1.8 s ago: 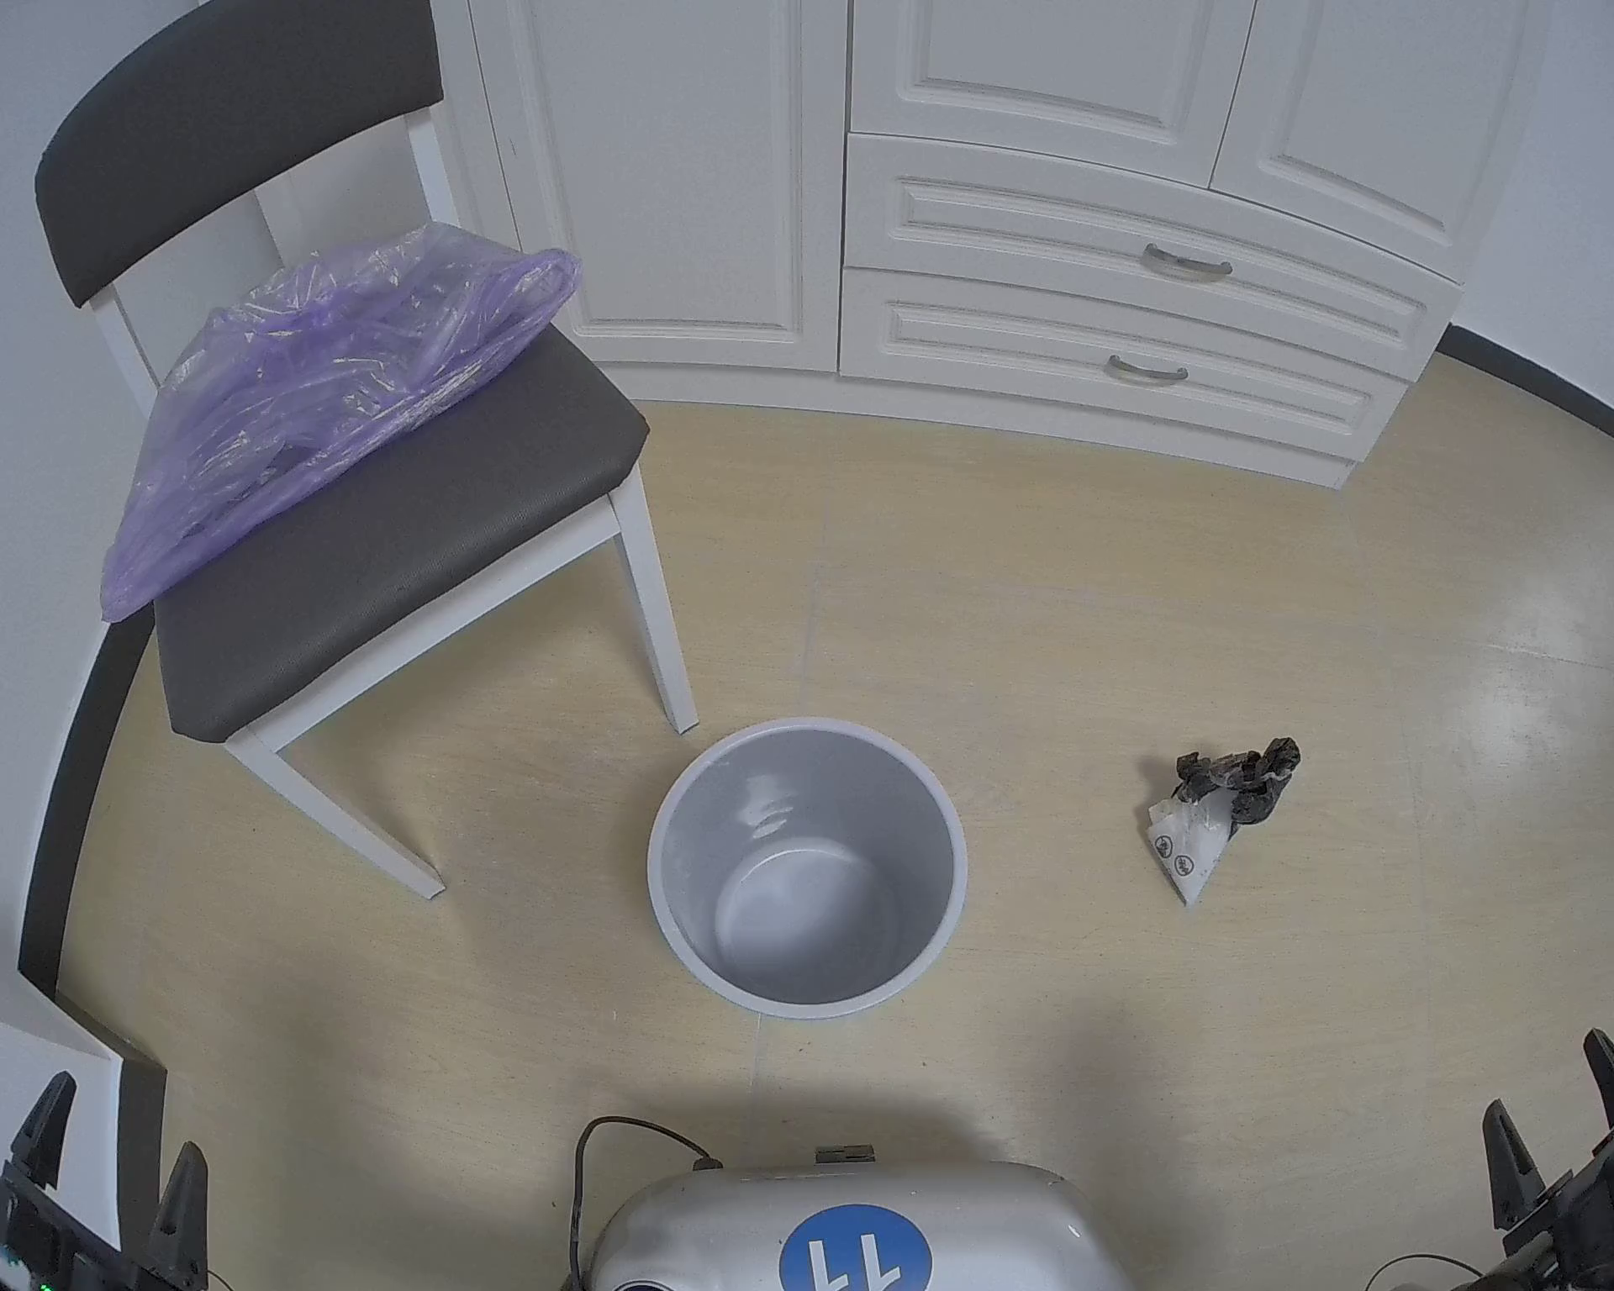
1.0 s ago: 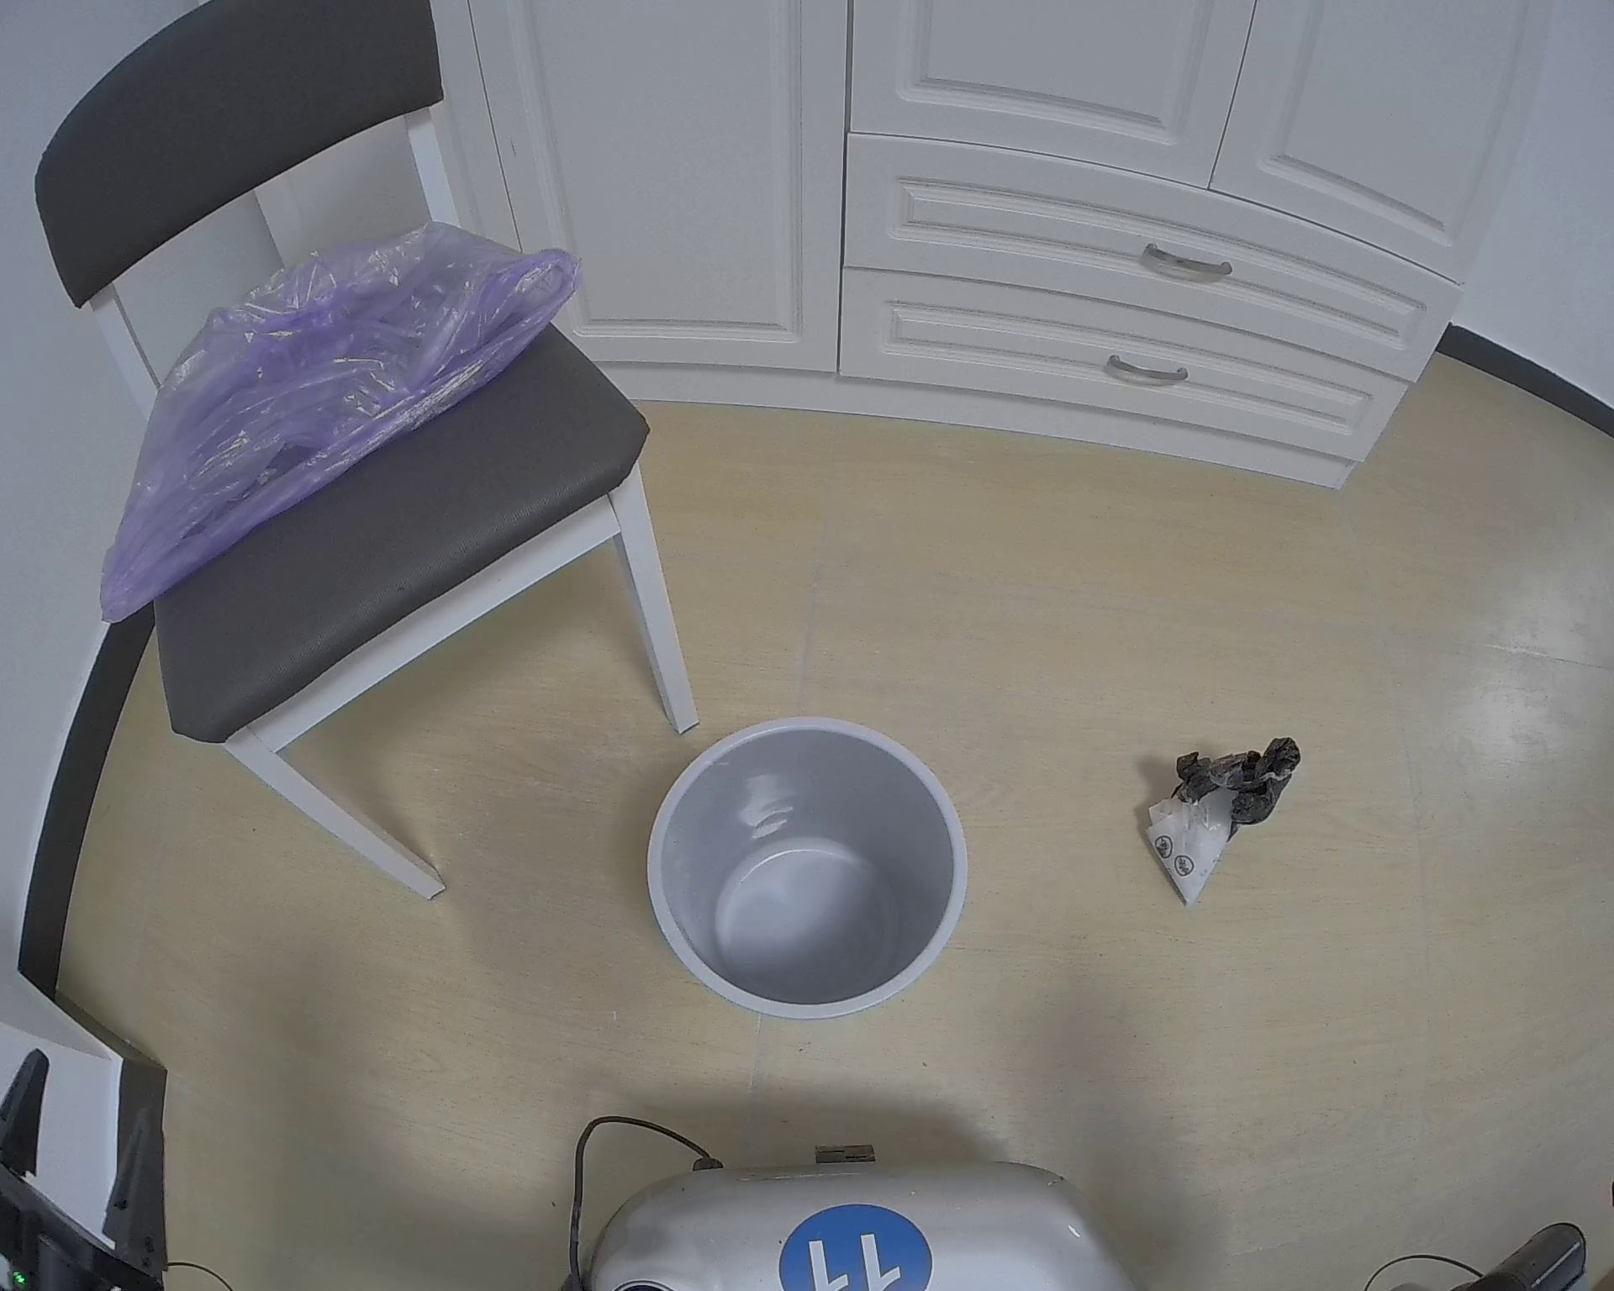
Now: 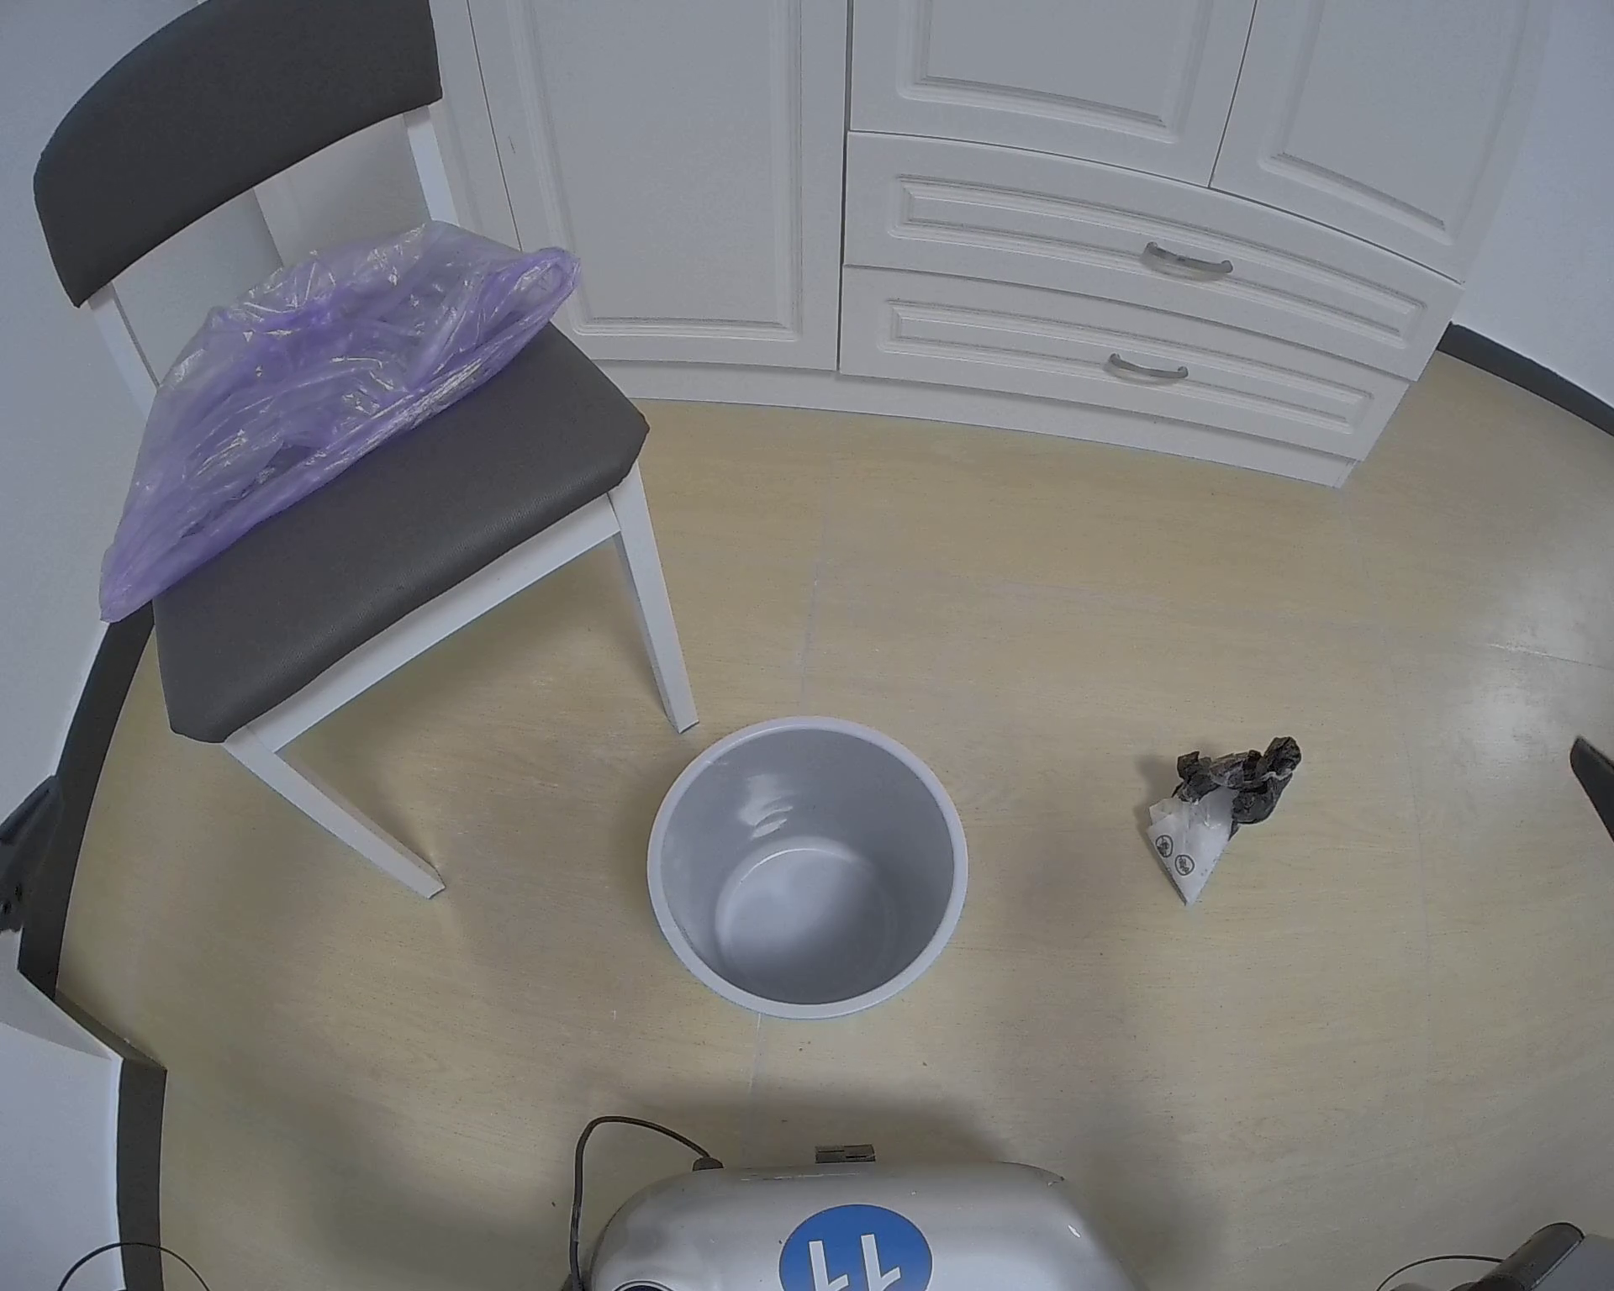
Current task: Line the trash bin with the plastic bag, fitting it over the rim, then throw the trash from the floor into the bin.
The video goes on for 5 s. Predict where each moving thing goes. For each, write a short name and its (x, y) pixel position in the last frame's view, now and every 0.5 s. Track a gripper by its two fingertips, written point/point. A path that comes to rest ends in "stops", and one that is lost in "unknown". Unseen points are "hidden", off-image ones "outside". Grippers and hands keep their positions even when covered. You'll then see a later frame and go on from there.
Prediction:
robot's left gripper: outside/(52, 782) outside/(90, 718) (11, 587)/(119, 643) (57, 545)/(160, 595) (78, 528)/(178, 571) (69, 496)/(168, 536) (71, 520)/(170, 561) (71, 516)/(168, 553) (62, 519)/(157, 553) (38, 485)/(138, 505) (49, 523)/(149, 540)
robot's right gripper: (1580, 748)/outside (1488, 632)/(1558, 653) (1420, 577)/(1494, 615) (1404, 570)/(1480, 612) (1408, 524)/(1475, 579) (1381, 542)/(1454, 591) (1387, 534)/(1458, 584) (1389, 529)/(1459, 582) (1394, 523)/(1463, 577) (1422, 502)/(1481, 563) (1440, 487)/(1493, 554)

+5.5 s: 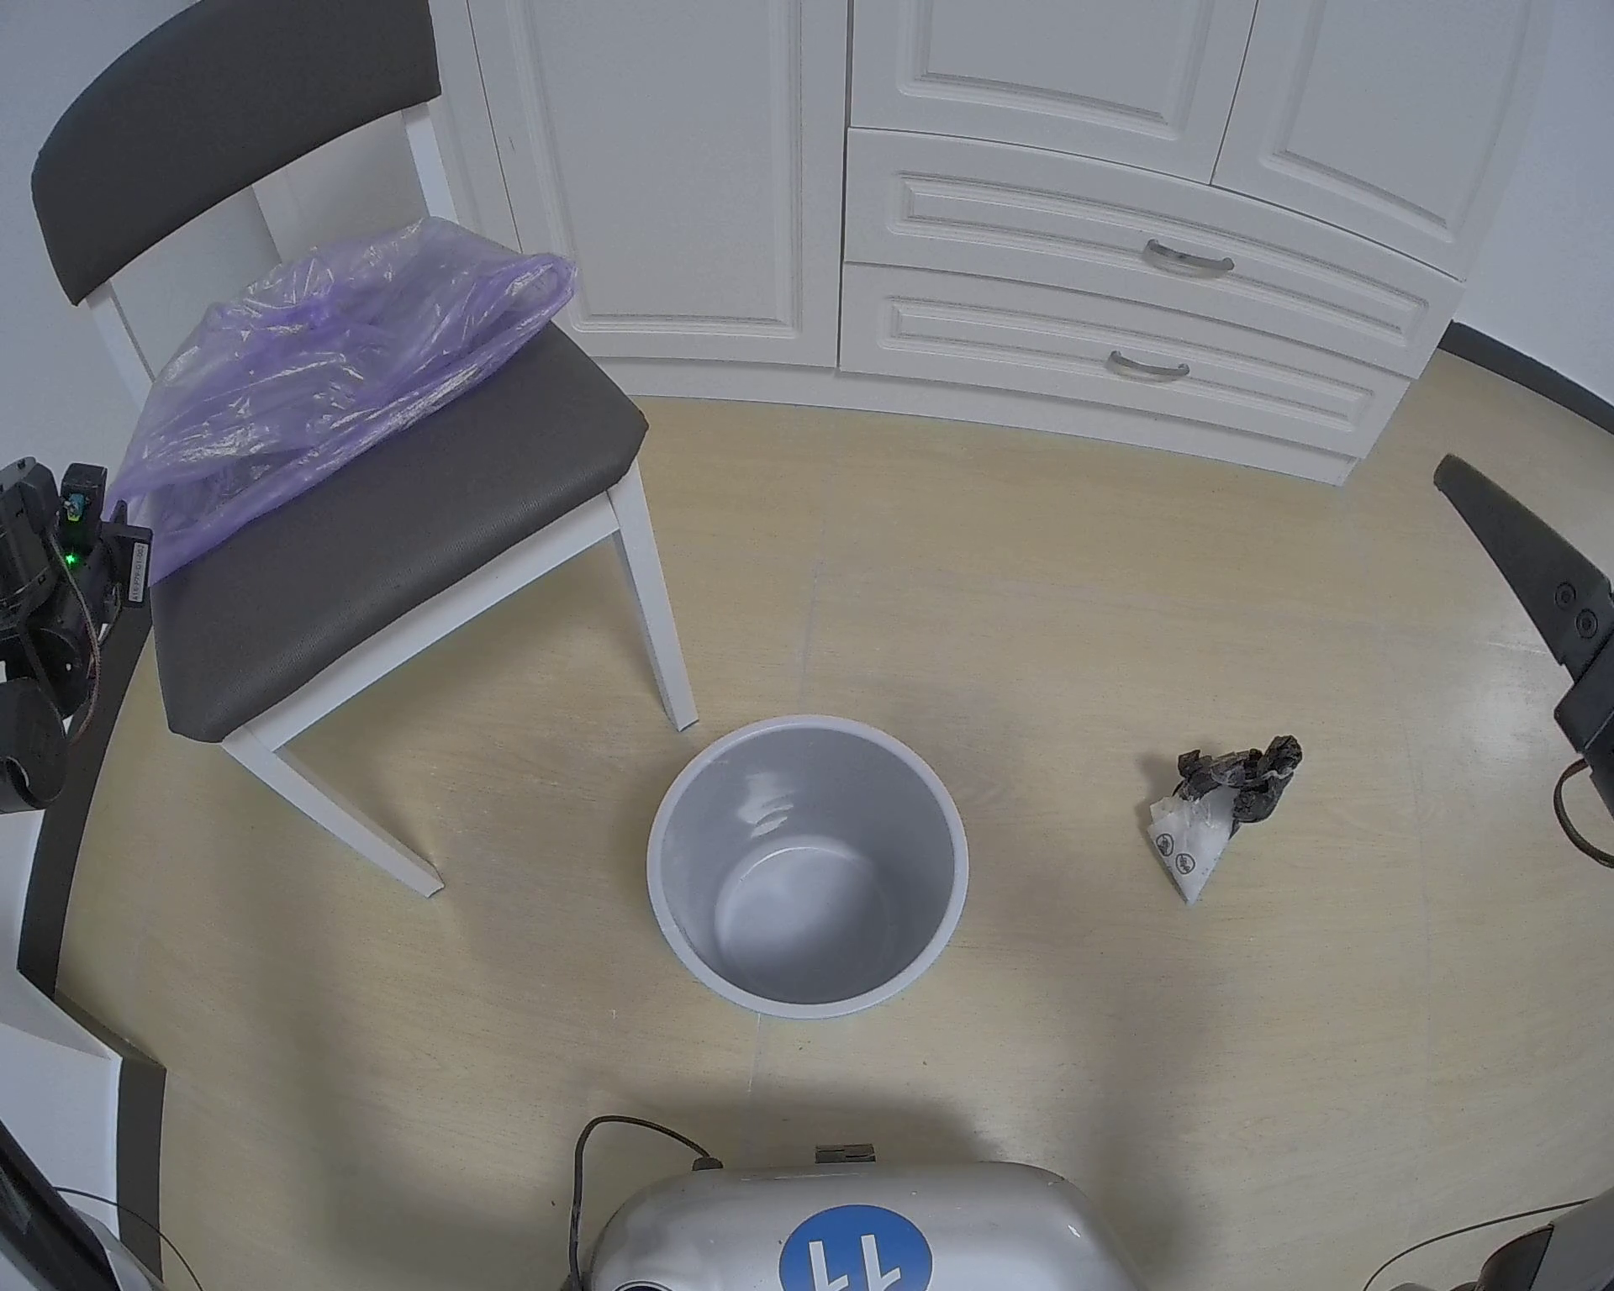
purple plastic bag: (318, 386) (325, 386) (378, 368) (420, 355) (428, 337) (452, 326) (509, 337) (610, 406) (711, 475) (680, 451) (615, 403)
robot's left gripper: (85, 508)/(114, 513) (124, 503)/(130, 503) (222, 402)/(229, 402) (303, 340)/(311, 340) (323, 246)/(332, 246) (397, 173)/(407, 173) (467, 112)/(478, 112) (536, 40)/(548, 40) (566, 8)/(578, 7) outside outside
robot's right gripper: (1452, 471)/(1503, 541) (1364, 485)/(1444, 544) (1233, 525)/(1347, 567) (1185, 580)/(1310, 604) (1122, 648)/(1260, 653) (1095, 647)/(1233, 663) (1063, 635)/(1200, 661) (1065, 667)/(1195, 685) (1054, 780)/(1183, 775) (1011, 855)/(1145, 839) (901, 949)/(1042, 920)

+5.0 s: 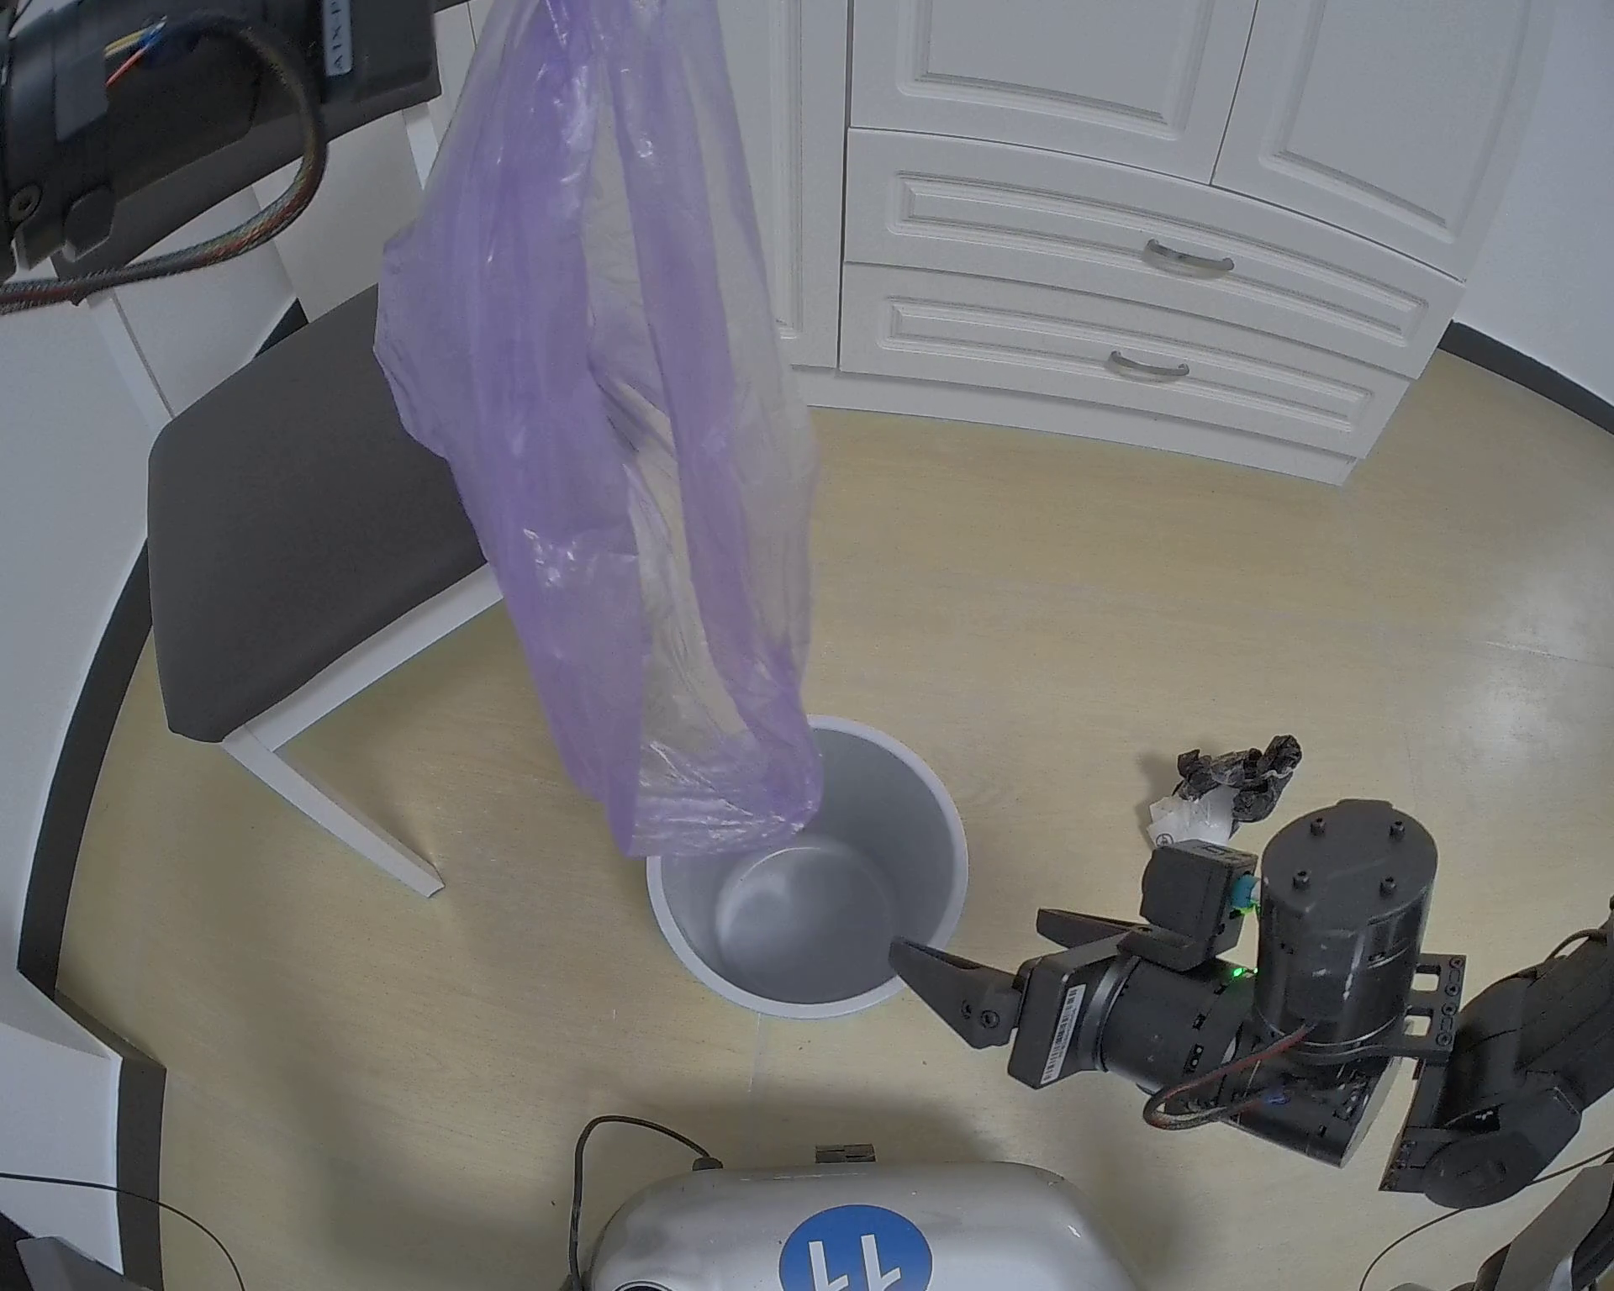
purple plastic bag: (615, 403) (547, 373) (545, 436) (504, 446) (469, 494) (492, 497) (545, 489) (572, 474) (610, 494) (723, 580) (855, 684)
robot's left gripper: outside outside outside outside outside outside outside outside (585, 13)/(598, 12) (587, 172)/(599, 172) (609, 434)/(621, 435)
robot's right gripper: (901, 949)/(1042, 920) (739, 913)/(894, 908) (655, 916)/(809, 923) (589, 907)/(745, 921) (507, 981)/(677, 978) (552, 968)/(709, 970) (635, 930)/(782, 940) (672, 897)/(809, 914) (785, 867)/(792, 868) (1017, 713)/(1023, 716) (1159, 671)/(1165, 672)

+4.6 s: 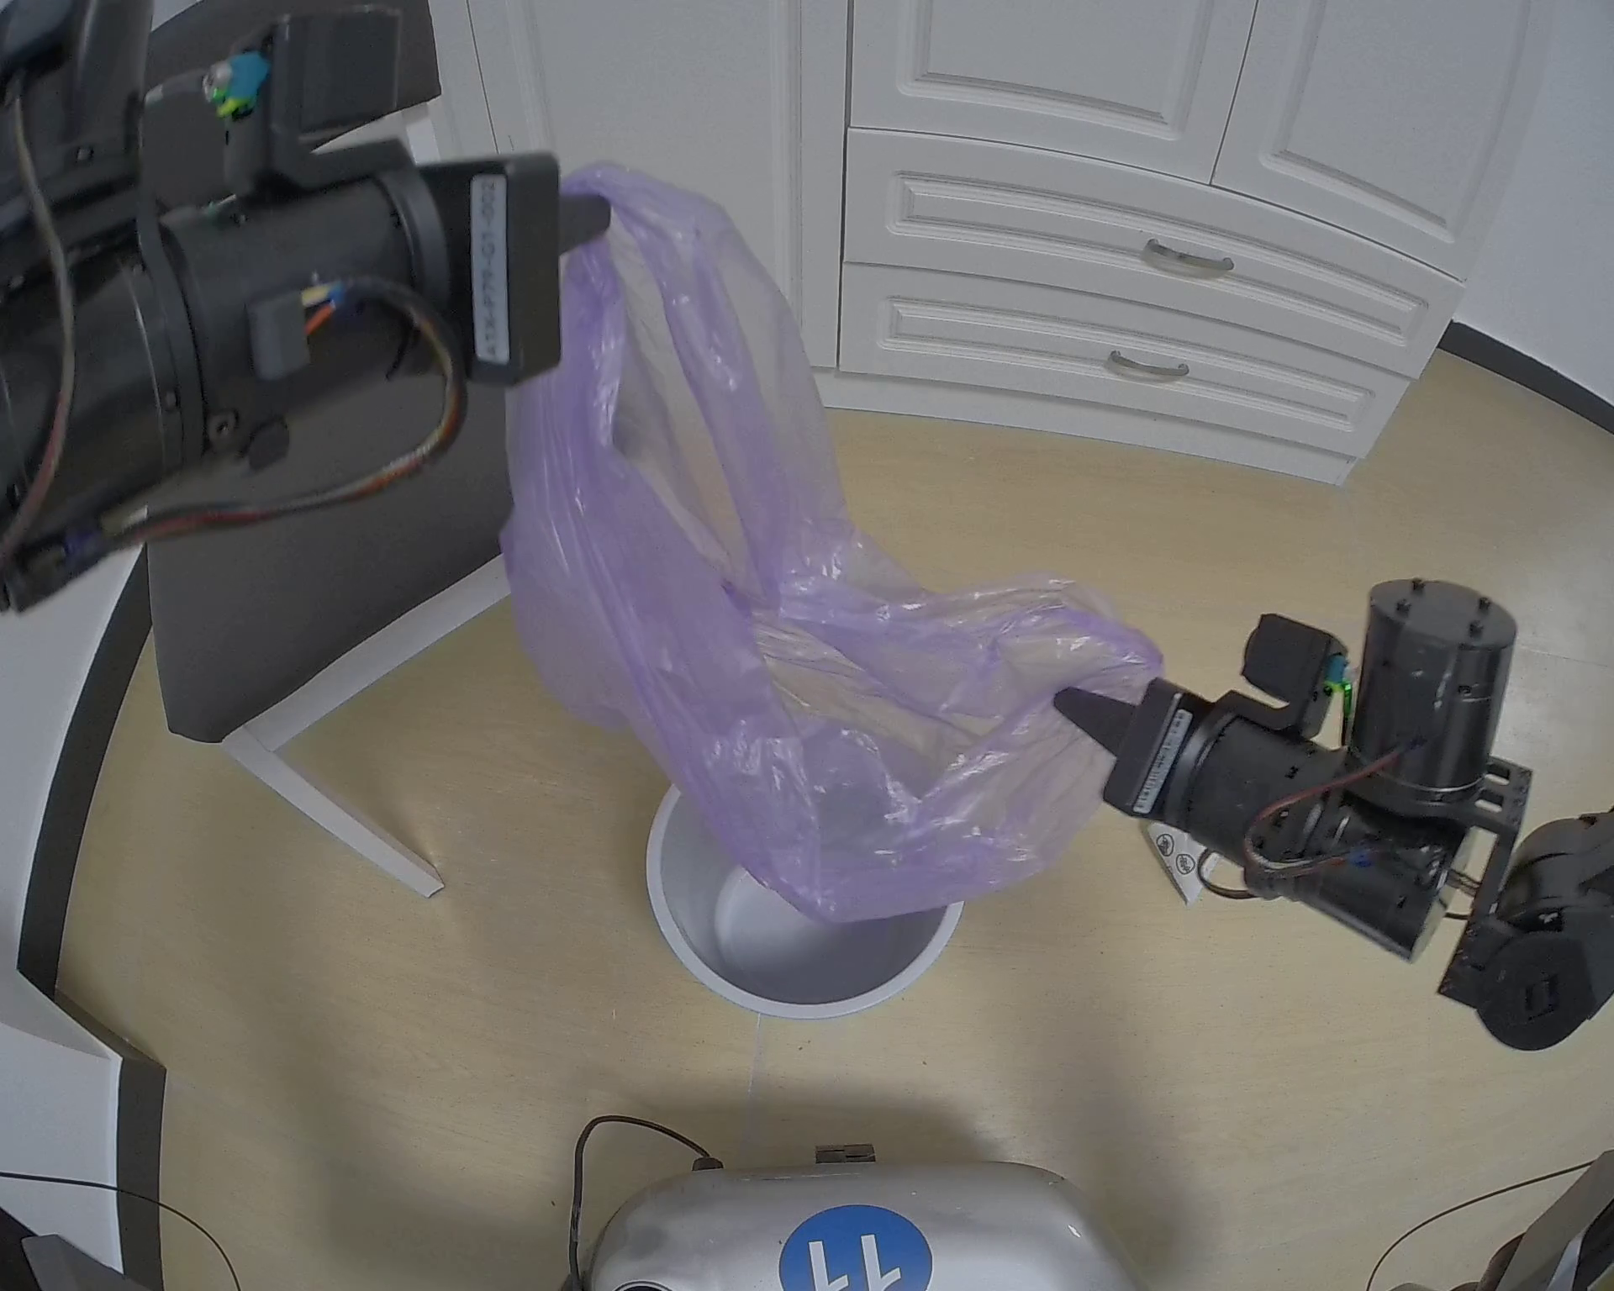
purple plastic bag: (749, 600) (881, 705) (884, 789) (853, 796) (843, 823) (826, 850) (818, 849) (837, 855) (839, 888) (837, 907) (824, 897)
robot's left gripper: (594, 220)/(606, 221) (606, 486)/(617, 487) (497, 680)/(506, 681) (419, 726)/(427, 727) (392, 744)/(399, 745) (364, 745)/(371, 745) (366, 737)/(373, 738) (438, 692)/(445, 693) (529, 710)/(537, 711) (643, 713)/(652, 714) (737, 707)/(746, 708)
robot's right gripper: (1061, 701)/(1066, 704) (1170, 670)/(1175, 671) (1186, 717)/(1192, 717) (1220, 745)/(1226, 743) (1235, 791)/(1240, 788) (1242, 819)/(1248, 816) (1237, 813)/(1242, 809) (1173, 790)/(1179, 787) (1135, 826)/(1141, 822) (1038, 850)/(1044, 845) (907, 828)/(913, 824)

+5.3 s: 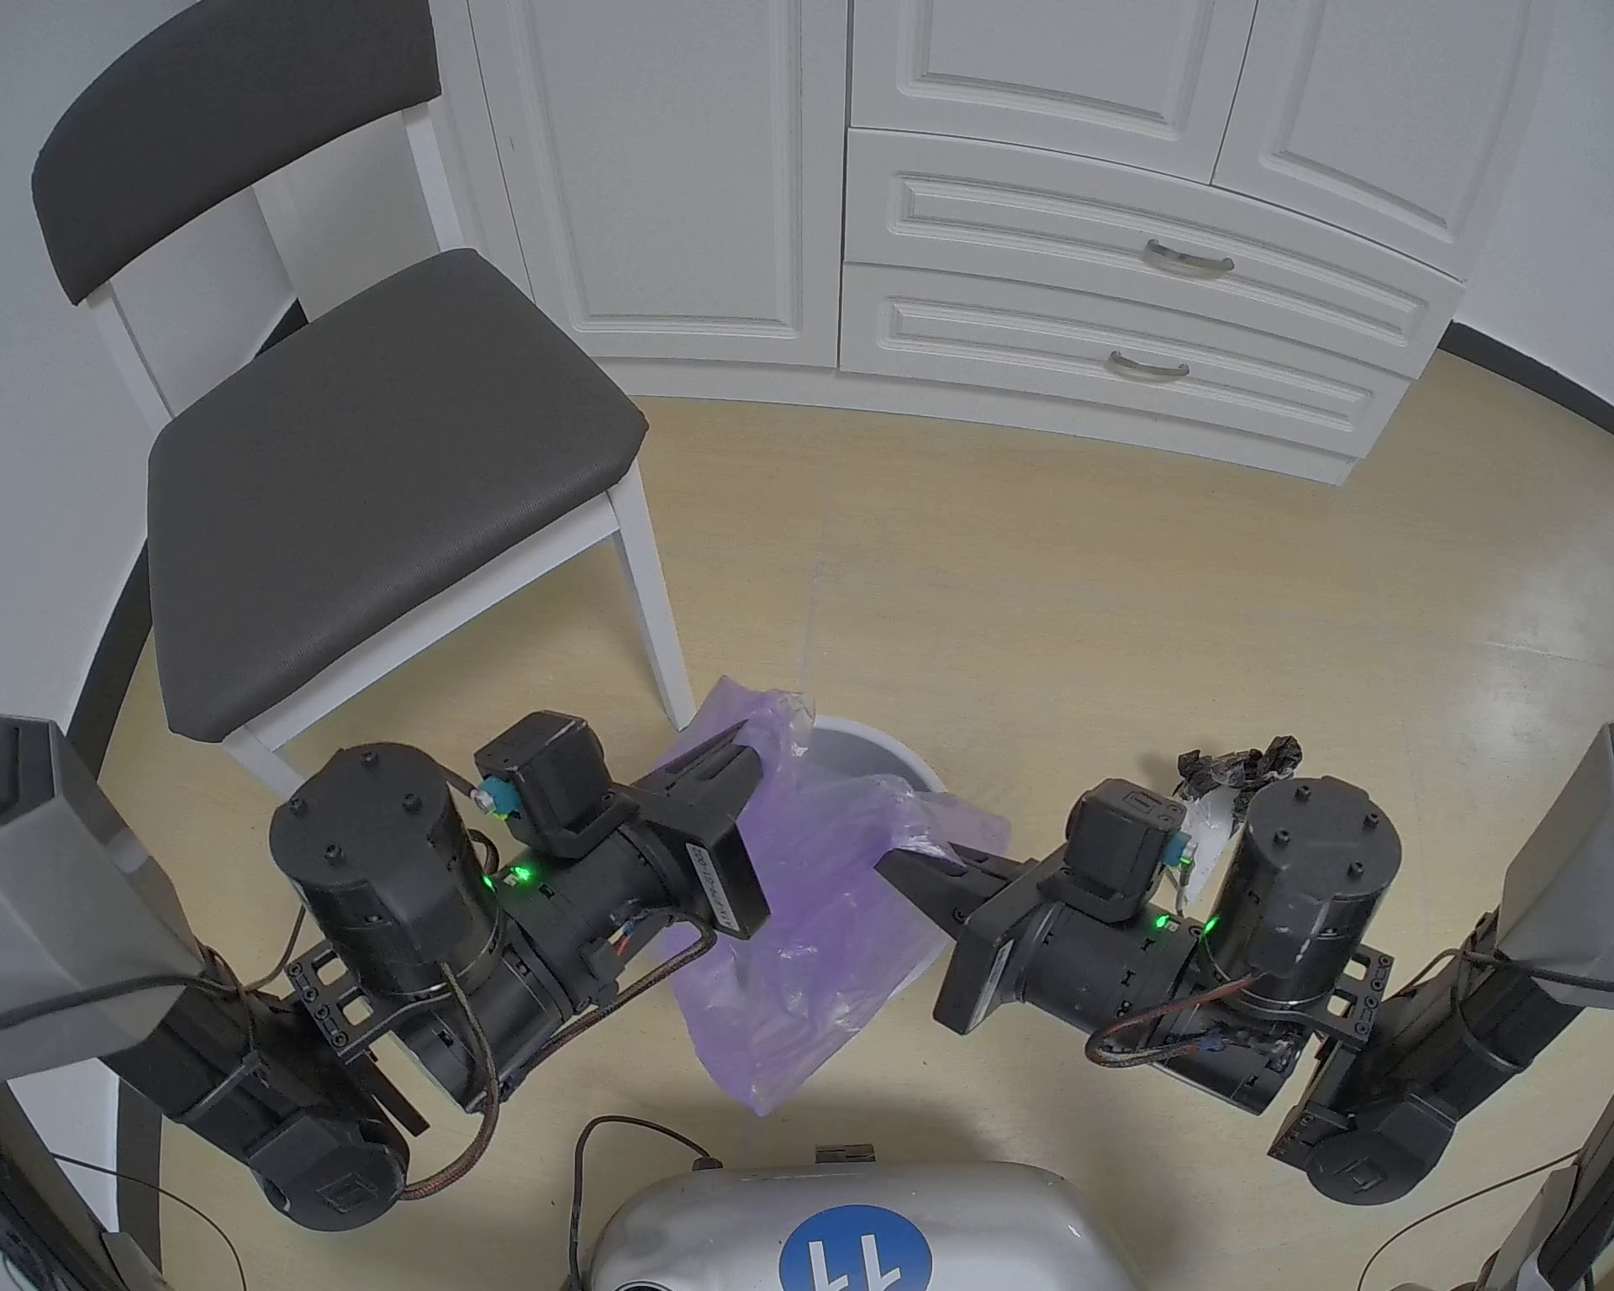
purple plastic bag: (807, 890) (786, 897) (780, 879) (789, 873) (792, 870) (797, 872) (827, 877) (859, 881) (876, 875) (886, 879) (888, 889)
robot's left gripper: (759, 732)/(768, 733) (771, 736)/(780, 738) (775, 724)/(784, 725) (787, 728)/(796, 729) (793, 732)/(803, 734) (799, 744)/(808, 746) (851, 748)/(860, 750) (922, 766)/(930, 767) (939, 742)/(946, 741) (870, 731)/(875, 729) (843, 757)/(848, 755)
robot's right gripper: (870, 846)/(877, 842) (861, 849)/(867, 847) (883, 836)/(889, 835) (902, 832)/(907, 832) (887, 821)/(891, 822) (877, 827)/(881, 828) (961, 828)/(964, 828) (1018, 828)/(1022, 828) (1029, 813)/(1032, 812) (1032, 791)/(1035, 791) (1028, 788)/(1032, 788)

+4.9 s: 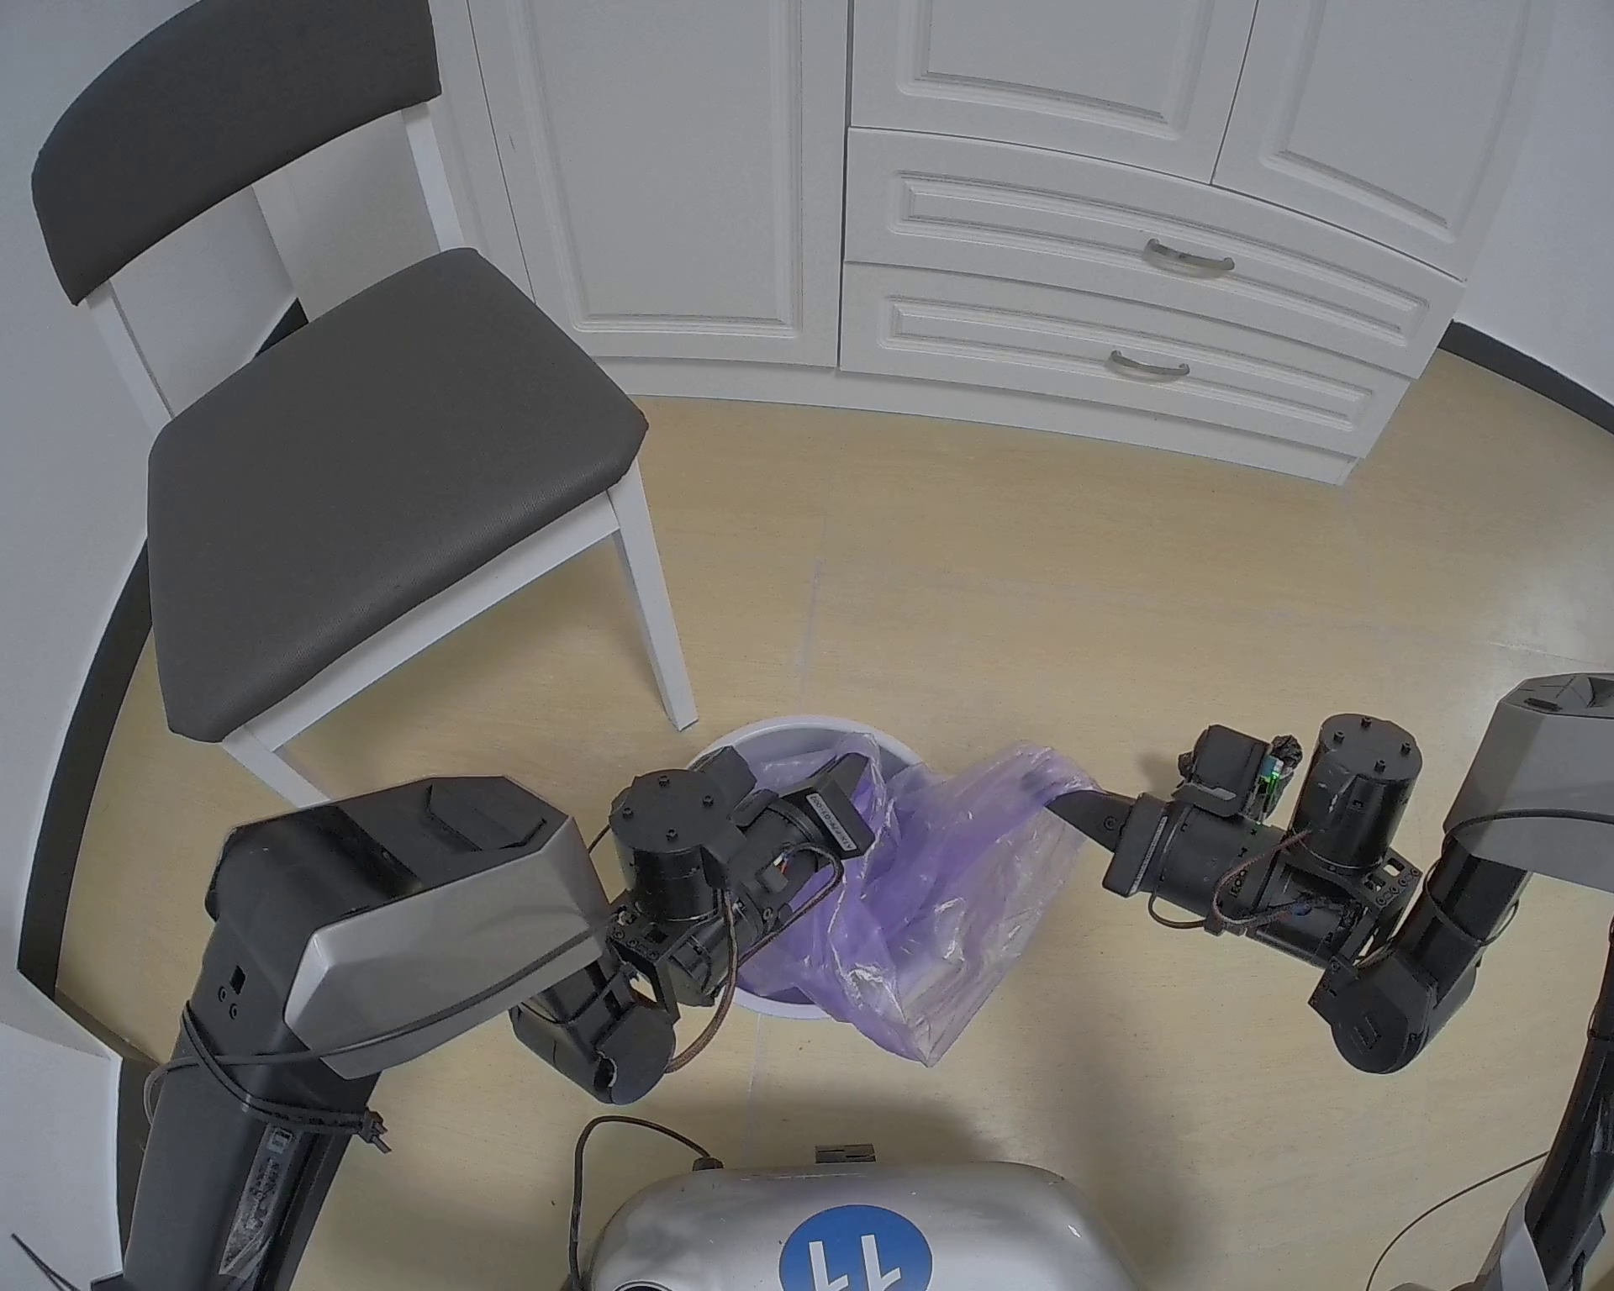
purple plastic bag: (890, 888) (869, 899) (852, 906) (844, 905) (847, 909) (846, 905) (839, 893) (833, 887) (829, 890) (829, 905) (832, 923)
robot's left gripper: (853, 756)/(858, 754) (796, 764)/(802, 763) (739, 770)/(745, 769) (685, 775)/(691, 775) (665, 807)/(672, 808) (640, 794)/(647, 795) (592, 783)/(599, 784) (570, 790)/(577, 791) (541, 812)/(547, 813) (534, 832)/(541, 833) (518, 880)/(524, 883)
robot's right gripper: (1030, 787)/(1033, 787) (1012, 786)/(1015, 786) (982, 803)/(986, 802) (1020, 755)/(1026, 755) (1029, 775)/(1035, 774) (1051, 792)/(1057, 791) (1081, 792)/(1086, 790) (1108, 820)/(1114, 818) (1121, 851)/(1126, 848) (1120, 878)/(1125, 876) (1138, 927)/(1142, 924)

